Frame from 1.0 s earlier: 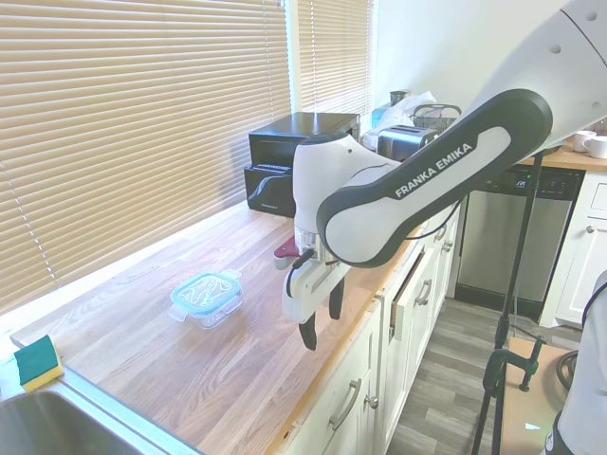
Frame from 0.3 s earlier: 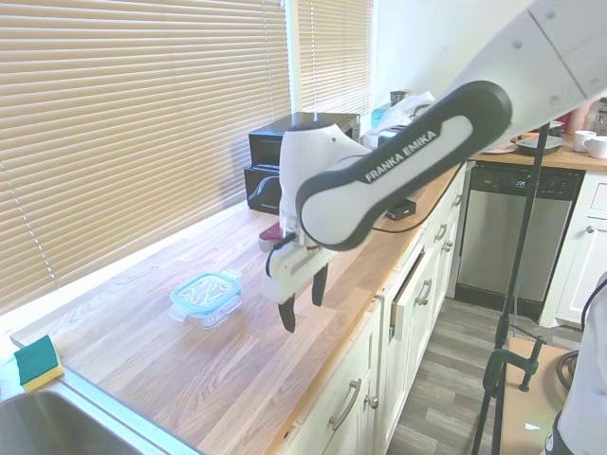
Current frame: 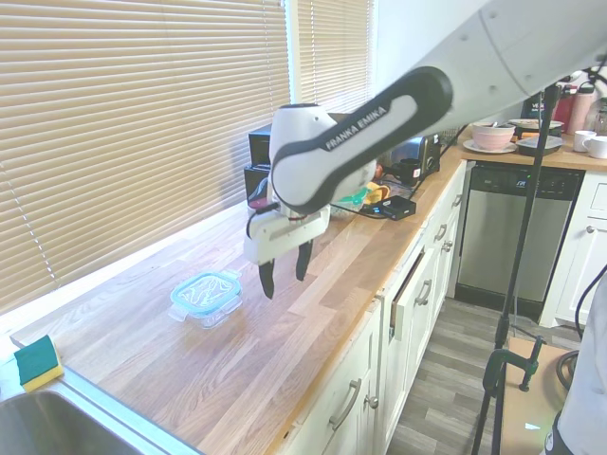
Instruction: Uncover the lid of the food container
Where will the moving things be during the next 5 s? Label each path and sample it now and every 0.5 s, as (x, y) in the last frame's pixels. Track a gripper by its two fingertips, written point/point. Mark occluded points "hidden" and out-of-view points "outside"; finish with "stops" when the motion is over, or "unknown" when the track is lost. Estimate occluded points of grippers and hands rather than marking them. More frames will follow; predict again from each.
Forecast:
clear lid with blue rim: (206, 293) (206, 293) (206, 293) (206, 293) (206, 293) (206, 293) (206, 293) (206, 293) (203, 292) (200, 291) (194, 283)
gripper: (297, 278)/(270, 294) (268, 262)/(238, 265) (258, 275)/(230, 268) (245, 279)/(222, 268) (247, 285)/(228, 270) (241, 286)/(222, 271) (237, 287)/(218, 272) (235, 286)/(223, 276) (231, 280)/(227, 277) (227, 274)/(227, 273) (211, 250)/(211, 250)

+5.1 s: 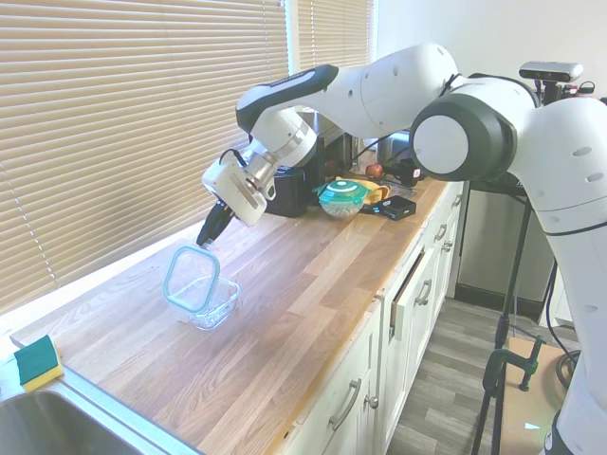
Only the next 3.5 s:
clear lid with blue rim: (192, 280) (179, 288) (168, 325) (184, 341) (201, 356) (219, 377) stops
gripper: (205, 246)/(205, 246) (179, 253)/(179, 253) (169, 290)/(169, 290) (162, 300)/(162, 300) (187, 354)/(187, 354) (217, 404)/(217, 404) (216, 403)/(216, 403) (205, 385)/(202, 397)

